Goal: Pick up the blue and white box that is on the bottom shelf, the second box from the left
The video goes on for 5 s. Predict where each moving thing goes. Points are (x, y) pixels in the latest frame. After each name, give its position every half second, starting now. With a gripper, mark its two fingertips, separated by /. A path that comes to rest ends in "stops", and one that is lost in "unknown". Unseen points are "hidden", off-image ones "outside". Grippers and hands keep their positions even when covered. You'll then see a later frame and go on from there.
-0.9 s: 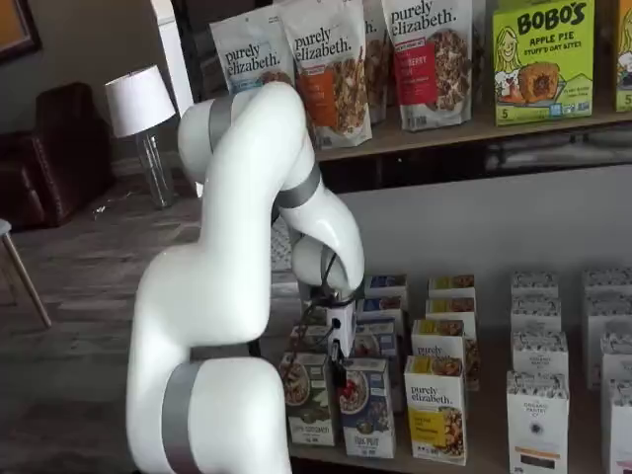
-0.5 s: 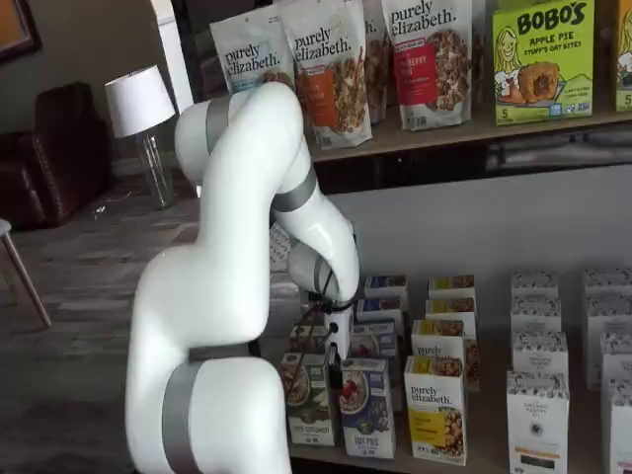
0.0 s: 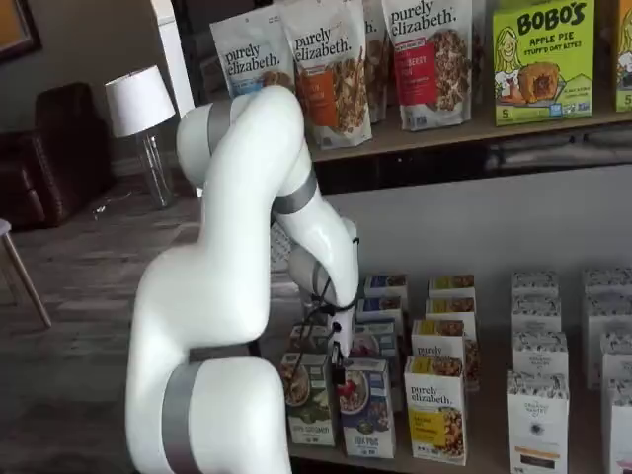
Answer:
blue and white Flax Plus box: (366, 408) (366, 408) (366, 408) (366, 408) (366, 408) (366, 408) (366, 409) (366, 411) (365, 412) (364, 413) (358, 420)
gripper: (339, 379)/(346, 347) (347, 377)/(354, 345) (353, 377)/(359, 346) (357, 383)/(363, 353) (355, 390)/(361, 361) (355, 394)/(361, 365) (356, 393)/(362, 365) (357, 391)/(362, 368) (358, 390)/(361, 373) (357, 391)/(360, 374) (353, 396)/(357, 378)

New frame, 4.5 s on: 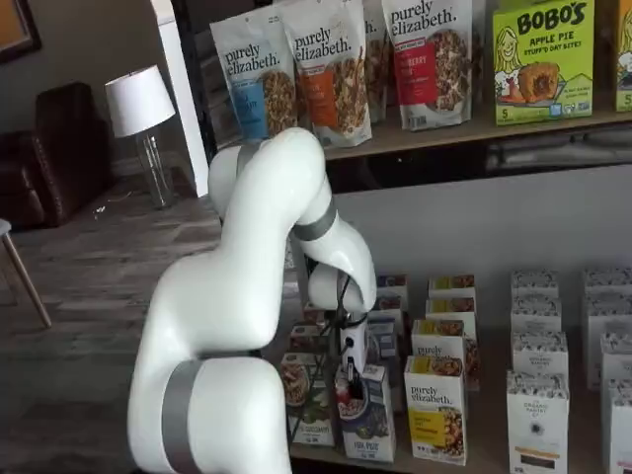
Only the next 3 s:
blue and white Flax Plus box: (364, 413) (358, 420) (351, 427) (345, 435) (334, 424) (323, 411) (318, 400)
gripper: (357, 391)/(360, 374) (353, 396)/(357, 378) (345, 405)/(349, 386) (335, 414)/(339, 394) (323, 407)/(329, 386) (313, 388)/(319, 367) (301, 365)/(308, 344)

